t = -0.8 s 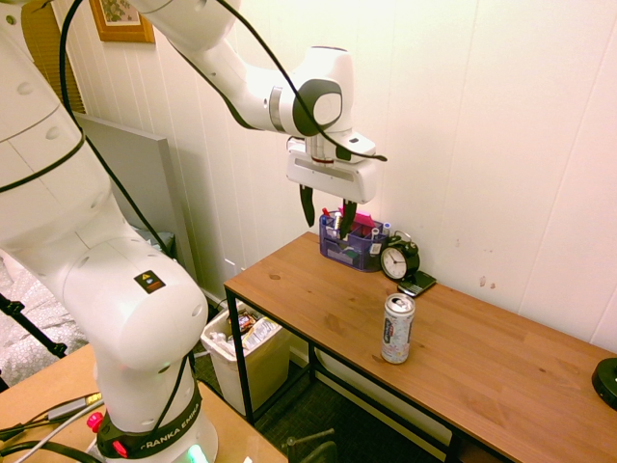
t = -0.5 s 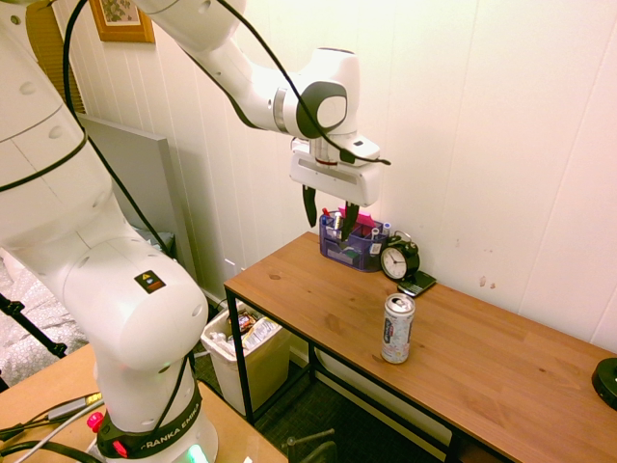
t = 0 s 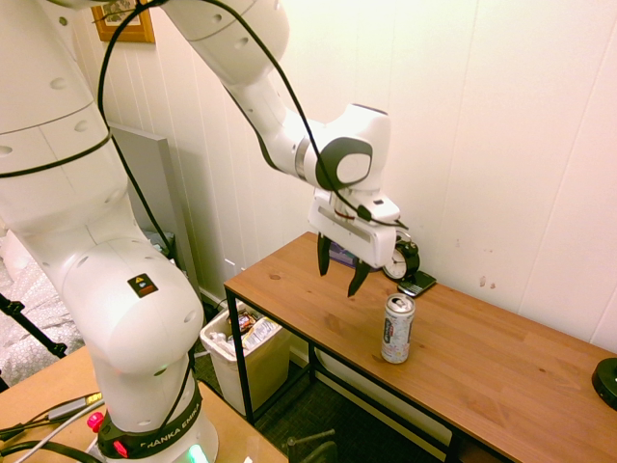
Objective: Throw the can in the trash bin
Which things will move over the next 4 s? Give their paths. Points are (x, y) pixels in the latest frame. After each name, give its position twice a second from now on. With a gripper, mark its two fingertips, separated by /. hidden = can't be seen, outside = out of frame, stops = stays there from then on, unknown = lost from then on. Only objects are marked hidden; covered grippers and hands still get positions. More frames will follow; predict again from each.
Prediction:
silver drink can: (397, 329) (397, 329) (397, 329) (396, 328) (394, 324) (349, 268) (290, 219) (279, 264) (268, 310)
gripper: (352, 285)/(326, 266) (376, 326)/(353, 302) (401, 327)/(380, 303) (409, 327)/(388, 304) (403, 326)/(389, 309) (375, 276)/(364, 266) (265, 183)/(254, 180) (247, 203)/(236, 201) (252, 197)/(240, 195)

